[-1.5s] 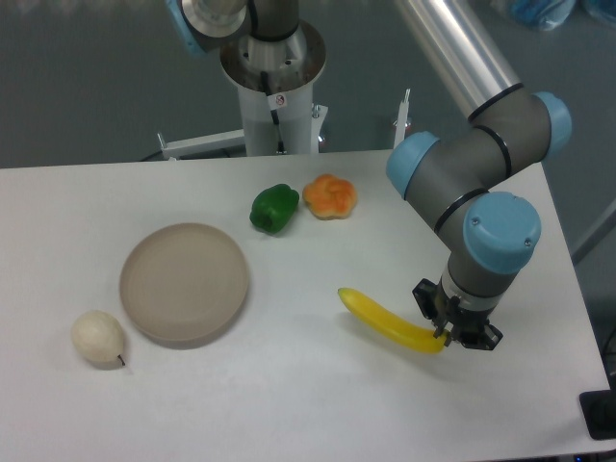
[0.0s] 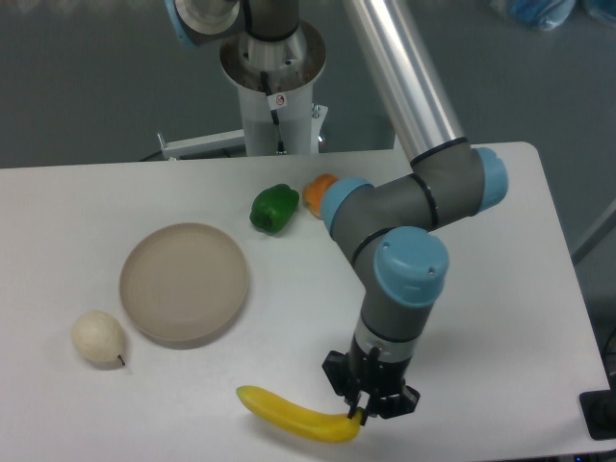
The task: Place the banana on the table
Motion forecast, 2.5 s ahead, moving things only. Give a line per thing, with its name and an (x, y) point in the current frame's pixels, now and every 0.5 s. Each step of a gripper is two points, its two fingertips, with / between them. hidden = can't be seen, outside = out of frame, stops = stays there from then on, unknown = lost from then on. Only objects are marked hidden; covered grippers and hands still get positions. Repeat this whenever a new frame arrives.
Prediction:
yellow banana: (298, 417) (283, 402) (274, 394) stops
gripper: (358, 421)/(358, 421) (338, 392)/(332, 389) (361, 386)/(309, 360) (402, 362)/(345, 339) (464, 326)/(410, 294) (507, 321)/(461, 283)

